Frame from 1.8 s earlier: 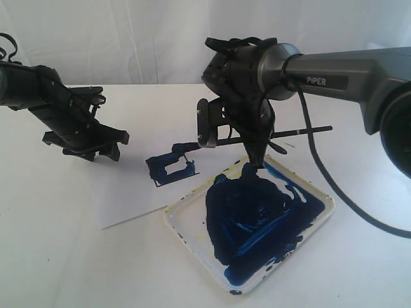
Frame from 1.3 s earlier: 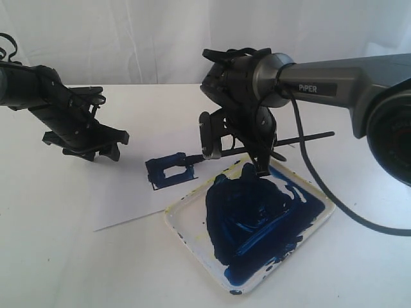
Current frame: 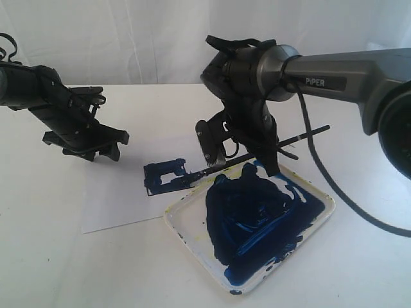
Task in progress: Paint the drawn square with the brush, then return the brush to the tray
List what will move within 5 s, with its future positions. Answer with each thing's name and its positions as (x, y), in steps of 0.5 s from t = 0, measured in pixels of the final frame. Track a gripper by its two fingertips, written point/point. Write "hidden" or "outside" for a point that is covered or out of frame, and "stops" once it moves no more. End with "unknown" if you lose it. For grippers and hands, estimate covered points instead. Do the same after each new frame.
black paintbrush: (250, 155) (252, 154) (250, 154) (242, 157) (240, 156) (241, 155) (244, 151) (243, 149) (241, 147) (237, 152) (233, 158)
robot's right gripper: (291, 139)/(290, 133) (294, 135)/(294, 129) (297, 139)/(295, 133) (281, 144)/(279, 138) (285, 130)/(285, 124) (280, 140)/(279, 134) (287, 135)/(286, 129) (277, 138)/(276, 132) (292, 133)/(290, 127) (286, 133)/(285, 127) (268, 143)/(267, 137)

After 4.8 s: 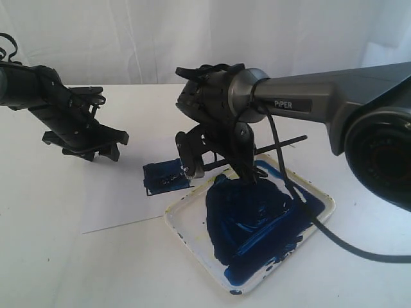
black paintbrush: (232, 160) (234, 154) (235, 149) (255, 155) (288, 167) (321, 180) (322, 190) (317, 196) stops
robot's left gripper: (92, 158)/(121, 156) (92, 158)/(121, 156) (92, 158)/(121, 156) (92, 158)/(121, 156) (92, 158)/(121, 156) (92, 158)/(121, 156) (92, 158)/(121, 156) (92, 158)/(121, 156) (92, 123)/(114, 122) (63, 140)/(65, 139) (20, 159)/(23, 159)
robot's right gripper: (272, 143)/(270, 137) (268, 143)/(266, 137) (268, 141)/(266, 135) (277, 128)/(277, 122) (342, 124)/(341, 117) (372, 174)/(369, 168) (366, 177)/(363, 169) (357, 176)/(356, 168) (334, 156)/(334, 156) (388, 155)/(388, 155) (403, 158)/(403, 158)

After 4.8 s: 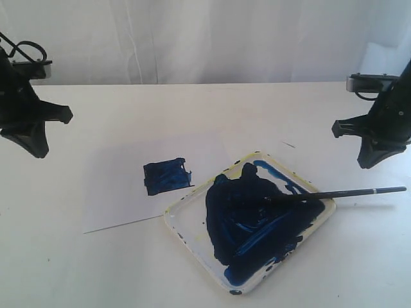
robot's left gripper: (38, 153)/(41, 153) outside outside outside outside outside outside outside outside stops
robot's right gripper: (394, 157)/(394, 157) outside outside outside outside outside outside outside stops

